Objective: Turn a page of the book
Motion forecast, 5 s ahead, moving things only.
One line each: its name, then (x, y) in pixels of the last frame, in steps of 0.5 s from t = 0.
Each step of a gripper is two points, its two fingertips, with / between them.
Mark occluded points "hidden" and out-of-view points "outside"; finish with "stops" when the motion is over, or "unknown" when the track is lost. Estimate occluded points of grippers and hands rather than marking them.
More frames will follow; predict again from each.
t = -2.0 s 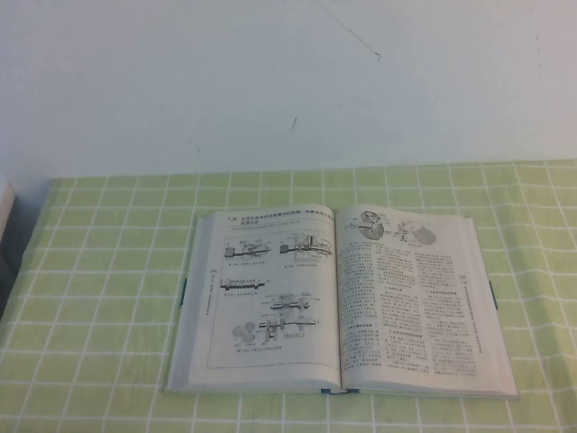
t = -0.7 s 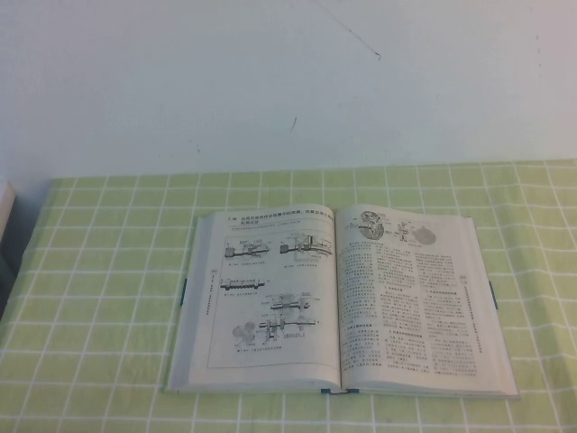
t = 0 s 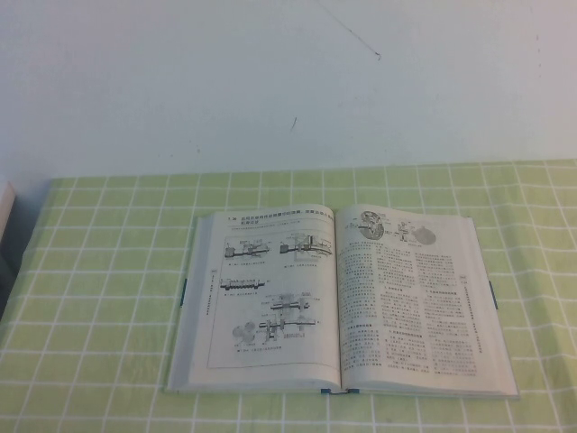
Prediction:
robot's left gripper: outside outside (31, 326)/(31, 326) (71, 213)/(71, 213) (208, 211)/(208, 211) (328, 254)/(329, 254) (327, 292)/(327, 292) (317, 296)/(317, 296) stops
robot's right gripper: outside outside outside outside outside (532, 238)/(532, 238) (490, 278)/(501, 273) (456, 280)/(479, 277) (447, 286)/(469, 285) (438, 280)/(459, 282) (438, 273)/(454, 275)

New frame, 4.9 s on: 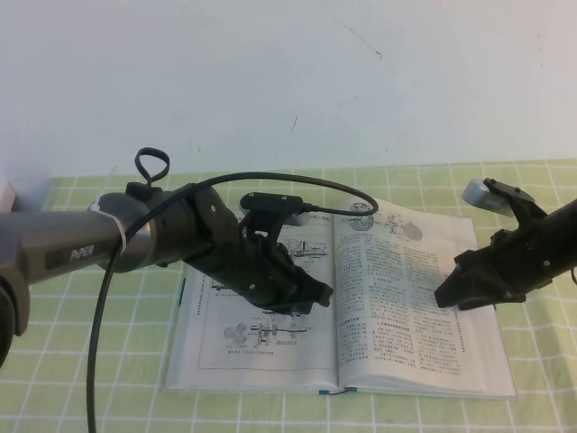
printed book page: (402, 294) (403, 294) (404, 295) (404, 295) (396, 290) (390, 284) (387, 281) (385, 279) (383, 274) (380, 270) (376, 269)
robot's left gripper: (316, 296)/(316, 296) (316, 297)/(316, 297) (316, 297)/(316, 297) (316, 297)/(316, 297) (316, 297)/(316, 297) (316, 297)/(316, 297) (316, 297)/(316, 297) (315, 290)/(315, 290) (315, 265)/(315, 265) (318, 253)/(318, 253) (323, 235)/(323, 235)
robot's right gripper: (438, 278)/(456, 280) (460, 264)/(460, 264) (461, 276)/(474, 278) (450, 282)/(471, 287) (435, 278)/(454, 286) (422, 273)/(438, 283) (418, 268)/(434, 278) (416, 266)/(432, 276) (413, 259)/(428, 270) (406, 250)/(418, 262) (403, 250)/(415, 262)

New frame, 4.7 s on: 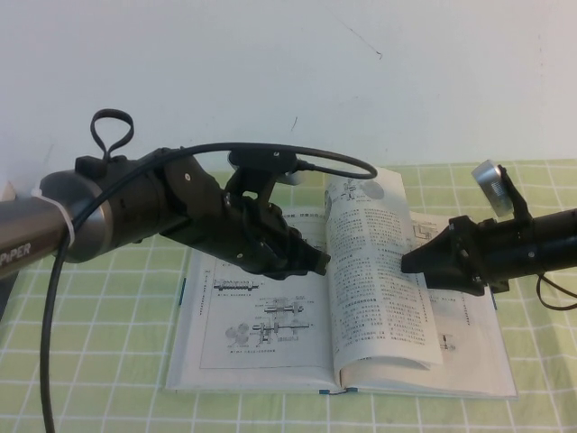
printed book page: (379, 269) (375, 268) (371, 268) (368, 268) (368, 268) (366, 269) (365, 269) (364, 270) (366, 268) (375, 261) (379, 266)
robot's left gripper: (318, 252)/(318, 252) (347, 235)/(347, 235) (464, 317)/(464, 317) (458, 343)/(458, 343) (475, 347)/(475, 347) (440, 356)/(441, 356) (452, 362)/(452, 362) (448, 367)/(448, 367) (444, 368)/(444, 368) (440, 363)/(440, 363) (432, 357)/(432, 357)
robot's right gripper: (405, 250)/(418, 261) (391, 251)/(403, 262) (390, 250)/(402, 261) (390, 250)/(403, 260) (391, 253)/(404, 262) (392, 256)/(406, 265) (390, 257)/(403, 265) (390, 259)/(403, 267) (387, 261)/(399, 269) (411, 249)/(415, 252) (418, 270)/(426, 271)

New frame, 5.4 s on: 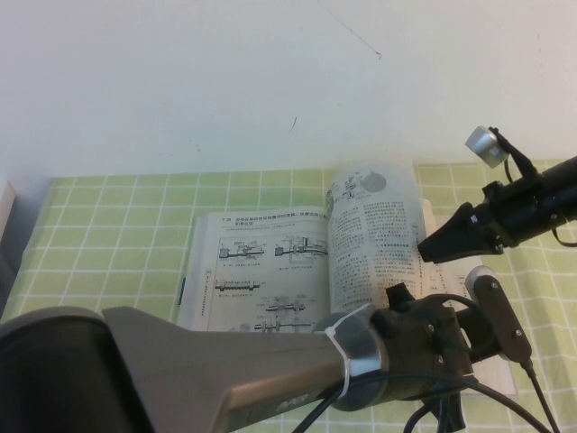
printed book page: (380, 260) (382, 260) (383, 260) (379, 257) (311, 277) (263, 295) stops
robot's left gripper: (432, 357)/(432, 357) (432, 357)/(432, 357) (431, 356)/(431, 356) (429, 356)/(429, 356) (377, 314)/(377, 314) (337, 304)/(337, 304) (358, 304)/(358, 304) (389, 305)/(389, 306) (372, 215)/(372, 215) (223, 327)/(223, 327) (109, 398)/(110, 398)
robot's right gripper: (421, 236)/(430, 236) (444, 224)/(455, 222) (435, 205)/(435, 205) (421, 230)/(421, 230) (429, 240)/(429, 240) (436, 240)/(436, 240) (465, 164)/(465, 164) (525, 94)/(525, 94) outside outside outside

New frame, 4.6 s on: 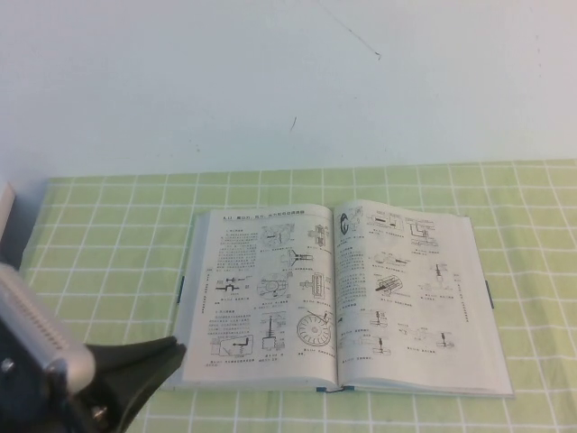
robot's left gripper: (196, 347)/(196, 348) (103, 407)/(103, 407) (97, 413)/(97, 413) (97, 414)/(97, 414) (97, 414)/(97, 414) (97, 414)/(97, 414) (97, 414)/(97, 414) (97, 414)/(97, 414) outside (4, 398)/(5, 398) outside

